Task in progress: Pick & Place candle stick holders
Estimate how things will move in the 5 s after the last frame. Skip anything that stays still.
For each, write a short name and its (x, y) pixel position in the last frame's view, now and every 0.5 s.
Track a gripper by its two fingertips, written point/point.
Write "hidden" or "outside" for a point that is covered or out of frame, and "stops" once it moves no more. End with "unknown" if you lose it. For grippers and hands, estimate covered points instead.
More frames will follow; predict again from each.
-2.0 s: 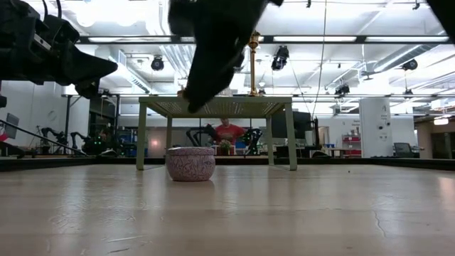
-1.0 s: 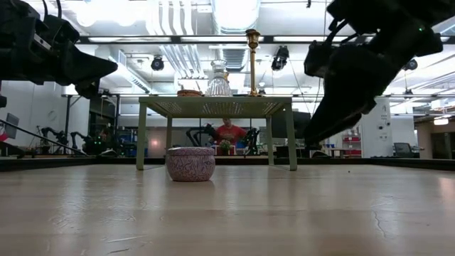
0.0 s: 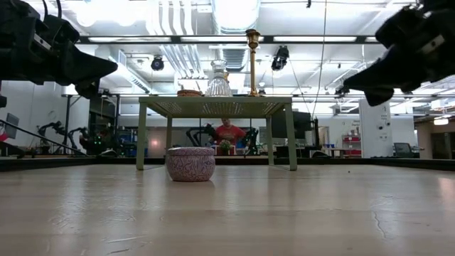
robot's left gripper: (115, 75)/(115, 75) (115, 75)/(115, 75) (115, 75)/(115, 75) (115, 75)/(115, 75) (115, 75)/(115, 75) (115, 75)/(115, 75) (117, 70)/(117, 70) (120, 38)/(119, 37) (133, 28)/(130, 21) (171, 38)/(163, 16) (187, 17)/outside
robot's right gripper: (342, 85)/(342, 85) (352, 92)/(352, 92) (354, 102)/(354, 102) stops

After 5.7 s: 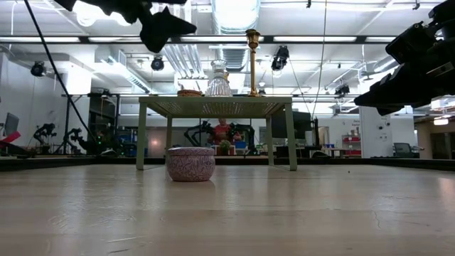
robot's left gripper: (193, 26)/outside (195, 63)/(191, 42) (195, 76)/(188, 57) (196, 82)/(188, 65) (198, 90)/(191, 76) (199, 103)/(192, 92) (192, 117)/(186, 109) (193, 133)/(187, 129) (196, 149)/(191, 149) (199, 151)/(196, 152) (200, 151)/(197, 151)

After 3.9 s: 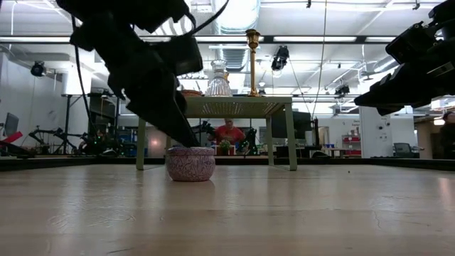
pink patterned candle tin: (191, 164) (191, 164) (192, 164) (192, 164) (192, 164) (193, 164) (193, 164) (192, 165) (192, 165) (192, 155) (186, 109)
robot's left gripper: (196, 143)/(191, 142) (199, 152)/(195, 153) (200, 151)/(197, 151) (202, 149)/(199, 149) (200, 154)/(197, 154) (201, 153)/(199, 153) (201, 153)/(199, 153) (200, 155)/(197, 155) (196, 166)/(193, 168) (200, 162)/(198, 164) (196, 116)/(193, 108)

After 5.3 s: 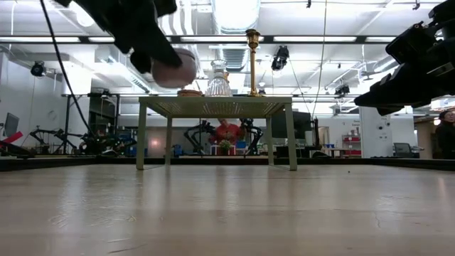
pink patterned candle tin: (174, 68) (174, 40) (173, 46) (171, 58) (175, 68) (180, 79) (185, 90) stops
robot's left gripper: (184, 79)/(180, 65) (177, 48)/(177, 33) (175, 51)/(182, 43) (169, 61)/(182, 56) (177, 84)/(189, 82) (182, 86)/(196, 86) (181, 88)/(195, 87) (178, 89)/(195, 89) (180, 82)/(196, 82) (173, 64)/(191, 59) (169, 56)/(182, 45)

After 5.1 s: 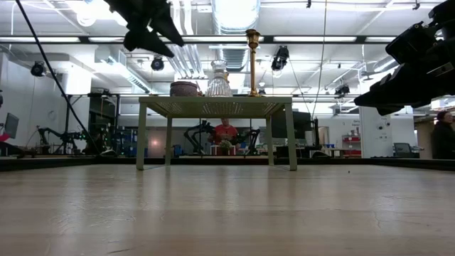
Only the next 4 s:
robot's left gripper: (172, 54)/(182, 43) (161, 6)/(161, 5) (117, 30)/(117, 30) (94, 38)/(94, 38) (104, 62)/(104, 62) stops

